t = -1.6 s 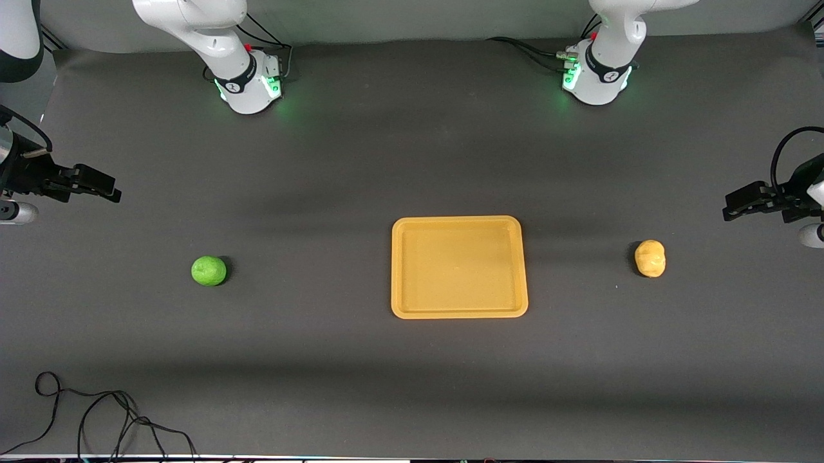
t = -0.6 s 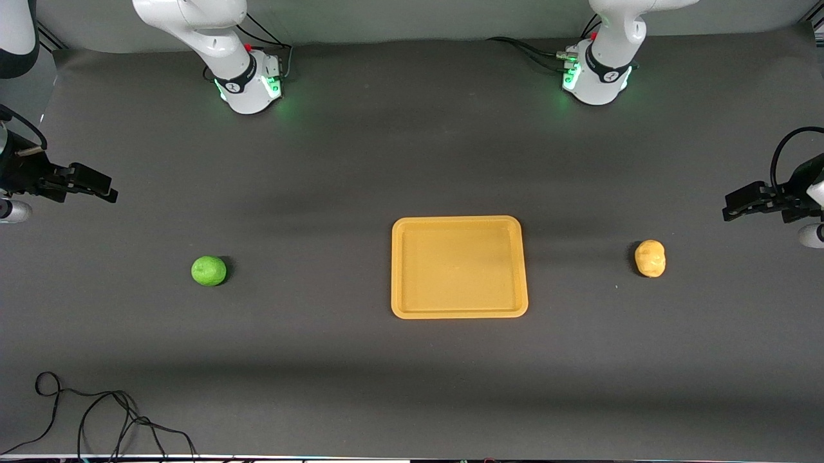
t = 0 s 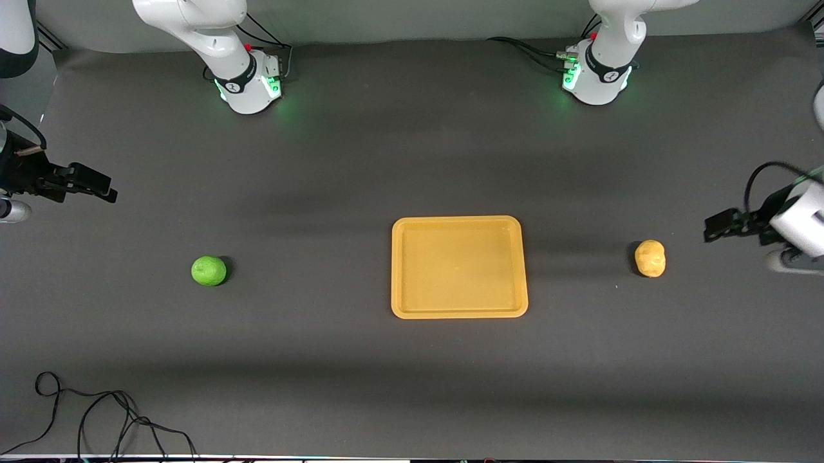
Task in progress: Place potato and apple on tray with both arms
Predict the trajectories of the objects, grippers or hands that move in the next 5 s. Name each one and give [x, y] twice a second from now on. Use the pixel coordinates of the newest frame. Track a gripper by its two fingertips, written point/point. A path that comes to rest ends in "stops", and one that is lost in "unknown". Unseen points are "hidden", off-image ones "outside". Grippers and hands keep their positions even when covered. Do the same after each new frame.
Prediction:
yellow potato: [650, 258] [650, 258] [650, 258] [650, 256] [650, 255] [650, 256] [649, 257] [648, 258] [616, 259] [563, 261] [509, 262]
robot's left gripper: [710, 236]/[762, 238] [680, 271]/[723, 275] [657, 284]/[696, 288] [646, 280]/[681, 284] [645, 275]/[680, 280] [649, 261]/[684, 266] [631, 253]/[664, 258] [638, 254]/[662, 258] [631, 257]/[654, 260] [563, 256]/[587, 254] [493, 258]/[516, 253]

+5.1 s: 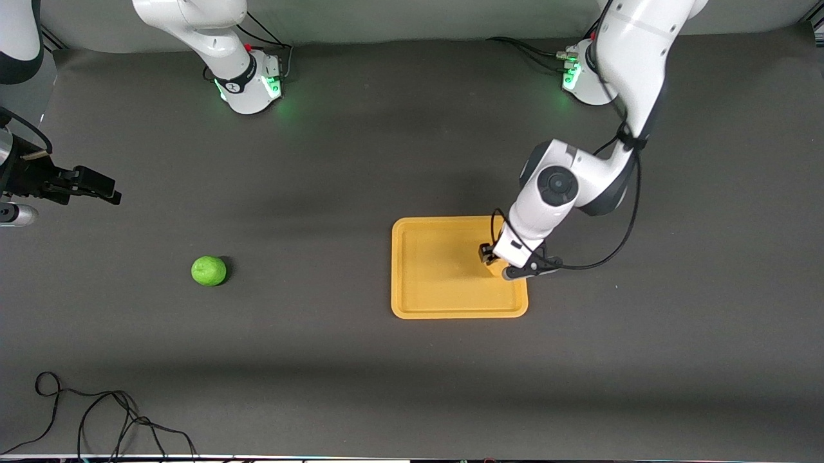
green apple: [209, 270] [209, 270] [209, 270] [209, 270] [209, 270] [209, 270] [209, 270] [205, 271] [198, 272] [189, 274] [269, 273]
robot's left gripper: [488, 262]/[510, 257] [479, 269]/[499, 264] [486, 275]/[519, 268] [544, 267]/[586, 260] [622, 255]/[670, 254] [704, 233]/[759, 238] [740, 213]/[798, 217] [755, 203]/[815, 207] [753, 204]/[812, 206] [754, 200]/[813, 195] [749, 200]/[807, 195]
robot's right gripper: [70, 200]/[117, 200] [70, 200]/[117, 200] [70, 200]/[117, 200] [68, 200]/[115, 200] [71, 203]/[118, 202] [77, 229]/[120, 225] [151, 258]/[188, 253] [178, 270]/[212, 268] [193, 270]/[218, 268] [172, 274]/[198, 271] [203, 277]/[235, 275]

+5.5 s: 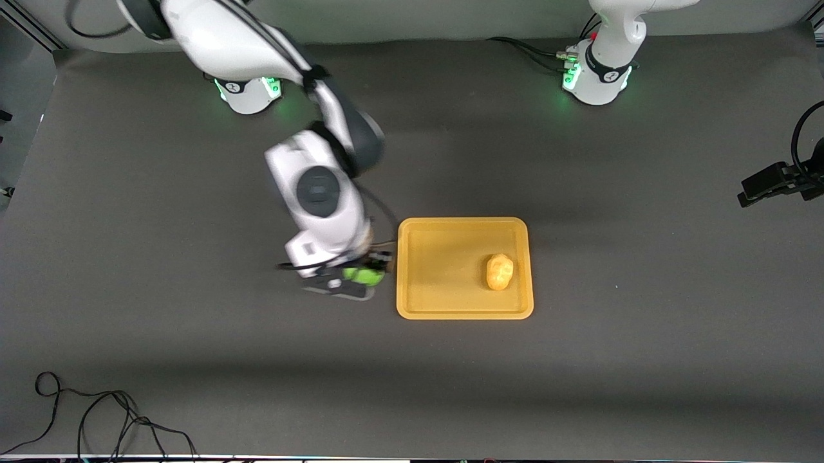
green apple: [364, 271] [429, 261] [447, 260] stops
robot's left gripper: [744, 202]/[802, 195] [746, 202]/[804, 195] [745, 202]/[804, 195] [741, 202]/[800, 195] [742, 202]/[800, 195] [740, 202]/[798, 196] [739, 200]/[799, 199] [735, 209]/[793, 208] [731, 213]/[786, 208] [734, 215]/[791, 211] [735, 218]/[793, 215]
robot's right gripper: [350, 263]/[379, 270] [420, 254]/[446, 263] [434, 256]/[459, 263] [431, 258]/[456, 265] [427, 257]/[461, 267] [363, 245]/[406, 255] [200, 229]/[251, 228] [87, 205]/[135, 204] [64, 205]/[112, 206] stops

